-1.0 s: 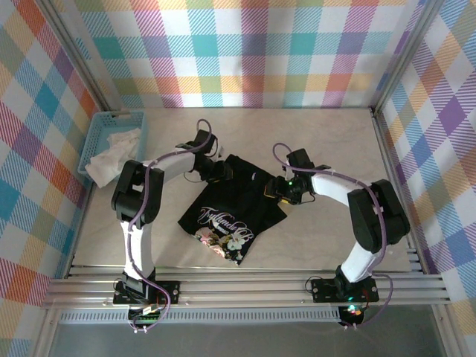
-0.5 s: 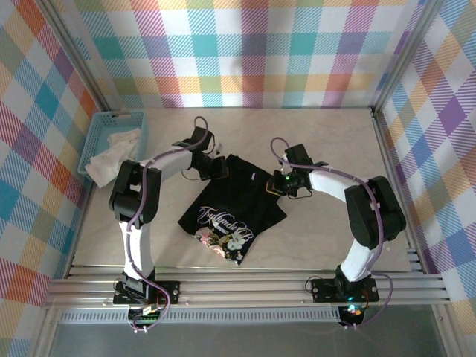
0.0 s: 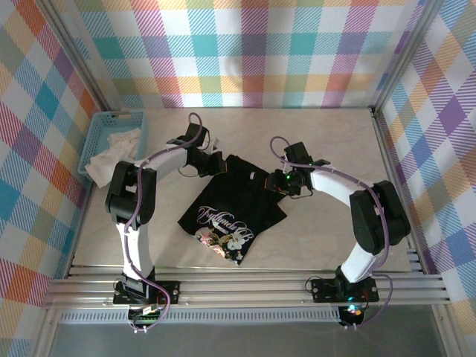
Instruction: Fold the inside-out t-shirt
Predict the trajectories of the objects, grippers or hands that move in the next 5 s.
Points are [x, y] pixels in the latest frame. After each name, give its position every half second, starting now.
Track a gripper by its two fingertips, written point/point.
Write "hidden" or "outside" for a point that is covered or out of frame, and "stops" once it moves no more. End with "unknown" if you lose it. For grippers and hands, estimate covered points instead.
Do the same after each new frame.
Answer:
black t-shirt with floral print: [235, 208] [235, 208] [233, 206] [234, 206] [233, 206] [233, 202] [234, 197] [234, 194] [234, 193] [233, 193] [233, 184]
robot's left gripper: [225, 170]/[225, 170] [225, 170]/[225, 170] [222, 167]/[223, 167] [223, 167]/[223, 167] [223, 167]/[223, 167] [220, 163]/[220, 163] [216, 161]/[216, 161] [203, 159]/[215, 155] [206, 157]/[222, 152] [216, 162]/[220, 161] [219, 150]/[219, 150]
robot's right gripper: [268, 187]/[277, 189] [265, 191]/[271, 193] [264, 179]/[266, 180] [265, 188]/[278, 190] [270, 186]/[270, 186] [258, 173]/[258, 173] [269, 174]/[270, 175] [269, 166]/[280, 171] [263, 160]/[277, 165] [258, 167]/[262, 168] [258, 151]/[258, 151]

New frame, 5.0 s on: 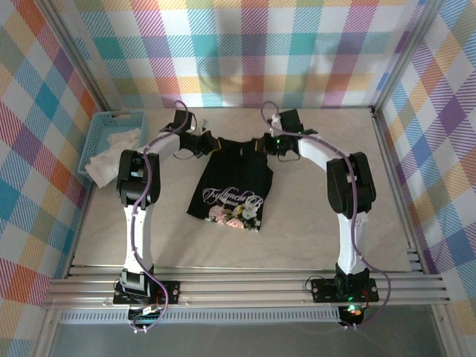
black t-shirt with floral print: [234, 184] [243, 162] [250, 177] [251, 176] [251, 176] [251, 176] [280, 167] [322, 154] [355, 146] stops
robot's left gripper: [219, 147]/[219, 147] [216, 103]/[216, 102] [224, 178]/[224, 178] [227, 160]/[227, 160] [217, 164]/[224, 162] [208, 169]/[221, 166] [220, 177]/[221, 176] [209, 171]/[222, 165] [204, 177]/[218, 172] [155, 173]/[181, 166] [148, 181]/[174, 179]
robot's right gripper: [258, 147]/[258, 148] [266, 103]/[267, 103] [275, 172]/[275, 173] [271, 157]/[272, 157] [272, 159]/[277, 161] [274, 165]/[290, 169] [267, 175]/[272, 177] [318, 156]/[319, 156] [360, 134]/[378, 131] [323, 165]/[350, 168] [315, 175]/[339, 176]

